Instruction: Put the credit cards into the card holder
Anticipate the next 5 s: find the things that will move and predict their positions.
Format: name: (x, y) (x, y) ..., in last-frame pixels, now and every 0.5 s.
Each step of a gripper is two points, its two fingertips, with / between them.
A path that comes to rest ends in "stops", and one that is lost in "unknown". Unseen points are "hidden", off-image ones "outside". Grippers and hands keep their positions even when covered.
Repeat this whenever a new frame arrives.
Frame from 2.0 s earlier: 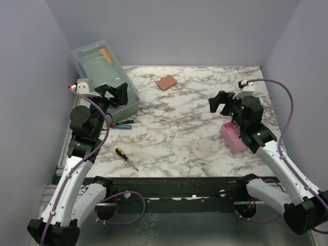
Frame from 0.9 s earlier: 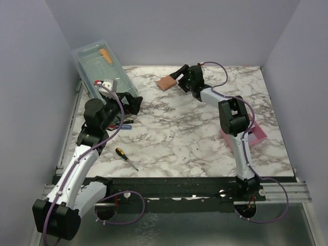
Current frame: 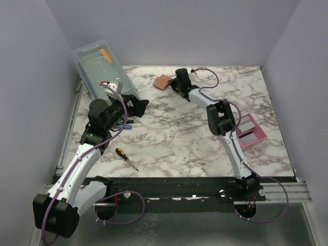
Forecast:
brown leather card holder: (163, 82) (174, 104) (181, 132) (180, 129) (179, 129) (177, 126) (172, 125) (174, 122) (185, 114) (181, 117) (179, 116)
robot's left gripper: (133, 96)/(148, 100) (154, 101)/(167, 105) (172, 123)/(180, 124) (168, 122)/(177, 123) (176, 125)/(176, 125) (177, 123)/(177, 124) (168, 122)/(168, 121) (167, 121)/(168, 121) (162, 112)/(170, 110) (174, 118)/(175, 119) (175, 118)/(175, 118)
robot's right gripper: (170, 83)/(170, 83) (180, 100)/(180, 101) (187, 125)/(187, 125) (186, 121)/(186, 121) (183, 123)/(185, 122) (179, 131)/(182, 130) (163, 140)/(179, 131) (172, 129)/(172, 129) (187, 120)/(187, 120) (183, 123)/(183, 123) (180, 118)/(181, 118)

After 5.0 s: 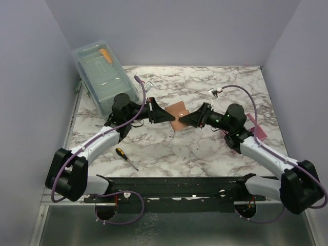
brown leather card holder: (178, 116) (174, 118) (173, 120) (174, 119) (175, 123) (175, 125) (177, 137) (174, 143) (172, 145) (172, 146) (169, 147)
robot's left gripper: (175, 118)/(175, 118) (171, 119)/(171, 119) (170, 121)/(170, 121) (172, 119)/(172, 119) (172, 123)/(172, 123) (172, 125)/(172, 125) (174, 133)/(175, 133) (157, 141)/(170, 136) (163, 145)/(173, 141) (163, 144)/(169, 142) (163, 145)/(168, 143)
robot's right gripper: (180, 117)/(182, 117) (169, 121)/(179, 118) (175, 120)/(181, 118) (182, 116)/(182, 116) (187, 117)/(191, 116) (179, 121)/(185, 119) (186, 126)/(186, 126) (182, 136)/(182, 136) (178, 137)/(178, 137) (181, 140)/(181, 140) (181, 141)/(181, 141)

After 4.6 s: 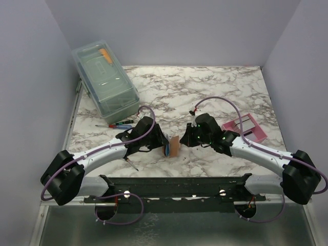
brown leather card holder: (172, 146) (169, 147) (166, 147) (164, 148) (162, 149) stops
robot's left gripper: (163, 144)/(168, 142) (163, 145)/(168, 144) (160, 149)/(160, 149) (158, 149)/(158, 149) (153, 155)/(153, 155) (153, 154)/(153, 154) (153, 154)/(153, 154) (153, 154)/(153, 154) (154, 154)/(154, 154) (153, 155)/(153, 155) (146, 157)/(154, 153)
robot's right gripper: (181, 141)/(181, 141) (182, 141)/(182, 141) (187, 143)/(196, 142) (168, 138)/(179, 136) (164, 145)/(172, 145) (163, 145)/(169, 143) (163, 147)/(168, 146) (157, 149)/(161, 148) (157, 154)/(160, 154) (154, 154)/(157, 154) (156, 155)/(157, 155)

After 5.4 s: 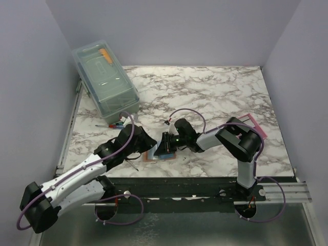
robot's left gripper: (156, 142)/(156, 142) (148, 152)/(148, 152) (148, 152)/(148, 152) (148, 152)/(148, 152) (149, 151)/(149, 151) (149, 151)/(149, 151) (149, 151)/(149, 151) (150, 151)/(150, 151) (154, 145)/(158, 143) (156, 142)/(159, 141) (152, 151)/(153, 151)
robot's right gripper: (155, 153)/(156, 153) (158, 154)/(160, 154) (164, 152)/(165, 152) (159, 142)/(160, 142) (163, 149)/(165, 149) (165, 154)/(166, 154) (166, 151)/(167, 152) (168, 150)/(171, 150) (166, 145)/(169, 145) (157, 152)/(157, 152) (157, 154)/(157, 154)

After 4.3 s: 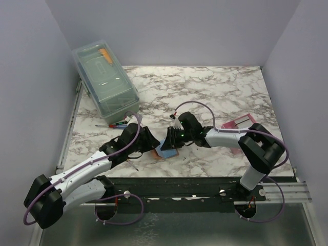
robot's left gripper: (155, 144)/(159, 143) (156, 146)/(157, 146) (150, 154)/(150, 154) (150, 153)/(150, 153) (153, 148)/(155, 147) (153, 145)/(157, 144) (150, 144)/(160, 140) (148, 138)/(162, 134) (148, 145)/(157, 142) (148, 152)/(150, 152) (147, 153)/(149, 153)
robot's right gripper: (161, 149)/(163, 149) (156, 155)/(156, 155) (157, 147)/(158, 148) (160, 150)/(162, 150) (162, 148)/(164, 148) (163, 147)/(165, 147) (162, 146)/(165, 146) (158, 148)/(161, 148) (155, 151)/(156, 152) (159, 151)/(161, 151) (165, 155)/(168, 156)

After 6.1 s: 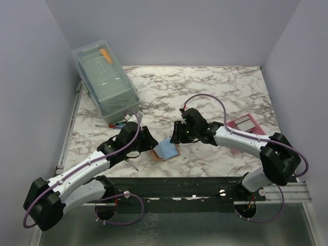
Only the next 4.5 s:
robot's left gripper: (153, 143)/(157, 143) (156, 135)/(166, 135) (161, 136)/(170, 138) (161, 139)/(170, 141) stops
robot's right gripper: (171, 141)/(177, 141) (195, 124)/(207, 128) (236, 112)/(249, 126) (241, 119)/(250, 133) (242, 120)/(249, 132) (243, 118)/(248, 128) (245, 121)/(246, 124) (245, 122)/(245, 123) (243, 121)/(246, 128) (241, 121)/(244, 128)

